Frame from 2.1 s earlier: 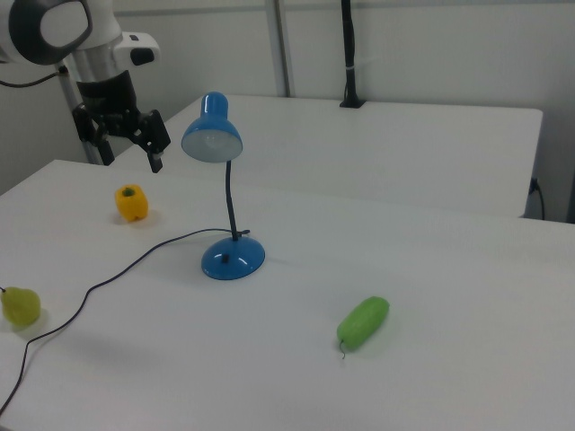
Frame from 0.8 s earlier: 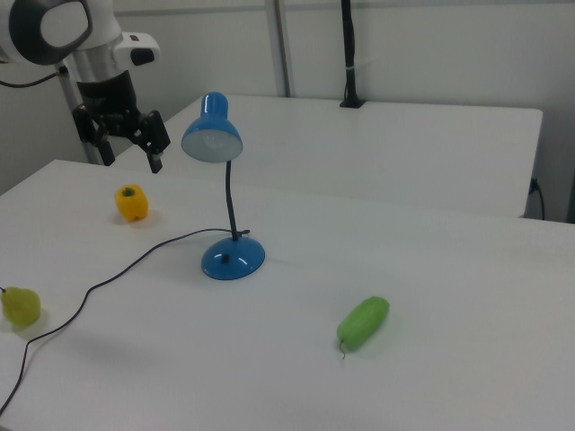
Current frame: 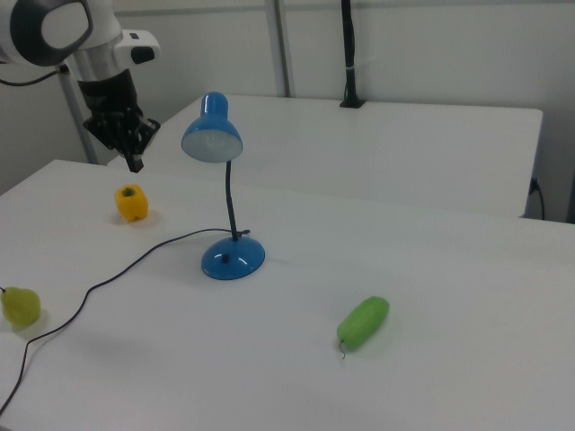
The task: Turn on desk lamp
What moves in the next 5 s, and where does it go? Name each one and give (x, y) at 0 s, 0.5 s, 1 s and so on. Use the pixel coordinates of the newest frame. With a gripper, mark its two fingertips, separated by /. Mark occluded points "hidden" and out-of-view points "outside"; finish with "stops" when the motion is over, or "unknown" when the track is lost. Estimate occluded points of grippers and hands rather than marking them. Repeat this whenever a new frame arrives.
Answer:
gripper: (139, 169)/(139, 169) (137, 176)/(137, 176) (152, 213)/(151, 213) (179, 234)/(179, 234) (196, 237)/(195, 237) (211, 242)/(210, 242) (219, 249)/(218, 249) (224, 256)/(223, 256) stops

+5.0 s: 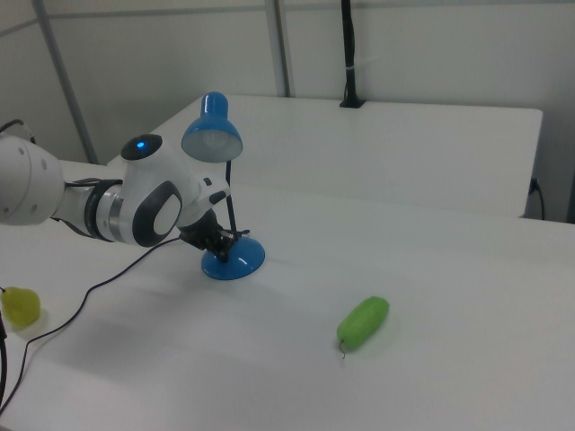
gripper: (225, 257)/(225, 257) (226, 256)/(226, 256) (228, 255)/(227, 255) (225, 264)/(224, 264) (228, 261)/(228, 261) (233, 248)/(233, 248) (235, 255)/(234, 255) (236, 252)/(235, 252) (234, 251)/(234, 251) (228, 247)/(228, 247) (228, 250)/(228, 249)

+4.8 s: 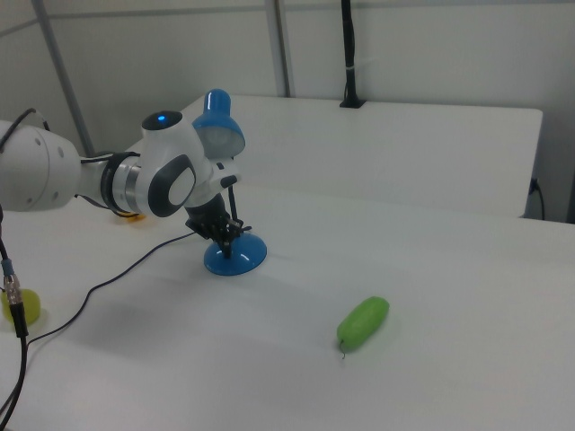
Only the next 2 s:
gripper: (228, 250)/(228, 249) (229, 250)/(228, 249) (225, 248)/(225, 248) (173, 248)/(163, 247) (129, 216)/(85, 212)

